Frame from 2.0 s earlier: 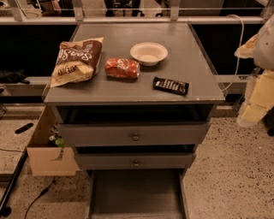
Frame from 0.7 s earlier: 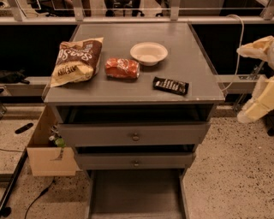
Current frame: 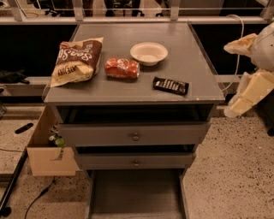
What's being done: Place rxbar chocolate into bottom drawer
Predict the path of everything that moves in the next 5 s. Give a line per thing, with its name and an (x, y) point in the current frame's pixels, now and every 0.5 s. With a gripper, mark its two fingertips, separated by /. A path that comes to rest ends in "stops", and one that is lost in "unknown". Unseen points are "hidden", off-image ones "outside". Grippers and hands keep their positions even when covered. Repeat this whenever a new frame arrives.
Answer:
robot gripper with yellowish fingers: (227, 113)/(225, 47) (212, 104)/(214, 47) (197, 96)/(203, 46) (191, 94)/(197, 48) (184, 92)/(191, 49) (180, 92)/(186, 51) (178, 94)/(185, 54) (175, 99)/(181, 61) (173, 100)/(178, 66) (173, 98)/(175, 72) (172, 98)/(173, 80)

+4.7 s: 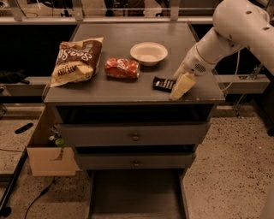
black rxbar chocolate bar: (171, 86) (169, 88) (169, 88) (172, 86) (183, 82) (185, 77) (191, 82) (196, 93) (197, 111) (198, 112) (196, 129)
robot gripper with yellowish fingers: (173, 98)/(174, 77) (172, 98)/(173, 81) (174, 95)/(174, 82) (178, 91)/(178, 79) (190, 75)/(188, 71) (191, 70)/(188, 66) (196, 74)/(194, 70) (201, 85)/(200, 82) (203, 103)/(202, 99) (204, 105)/(202, 101) (203, 123)/(202, 119)

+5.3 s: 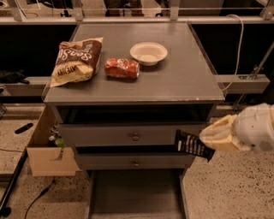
black rxbar chocolate bar: (195, 145) (185, 167) (174, 185) (170, 193) (166, 196) (161, 196) (160, 196) (159, 195) (158, 194) stops
robot gripper with yellowish fingers: (202, 139)/(200, 135) (192, 162)/(190, 158) (179, 180)/(177, 176) (172, 189)/(171, 186) (168, 192)/(167, 188) (163, 192)/(162, 189) (163, 193)/(162, 189) (162, 192)/(161, 189) (161, 191)/(160, 188) (160, 191)/(159, 188) (159, 192)/(158, 189)

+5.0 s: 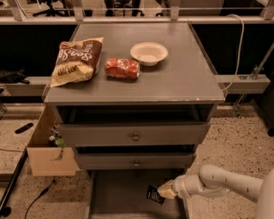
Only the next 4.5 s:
black rxbar chocolate bar: (156, 195) (154, 197) (150, 198) (146, 201) (145, 204) (142, 205) (141, 204) (142, 205) (143, 206) (144, 207)
robot gripper with yellowish fingers: (159, 192)/(158, 189) (156, 194)/(155, 191) (152, 196)/(151, 193) (149, 198)/(148, 195) (148, 201)/(147, 198) (144, 202)/(143, 199) (142, 201)/(141, 198) (141, 205)/(145, 194) (141, 208)/(148, 190) (140, 211)/(150, 188)

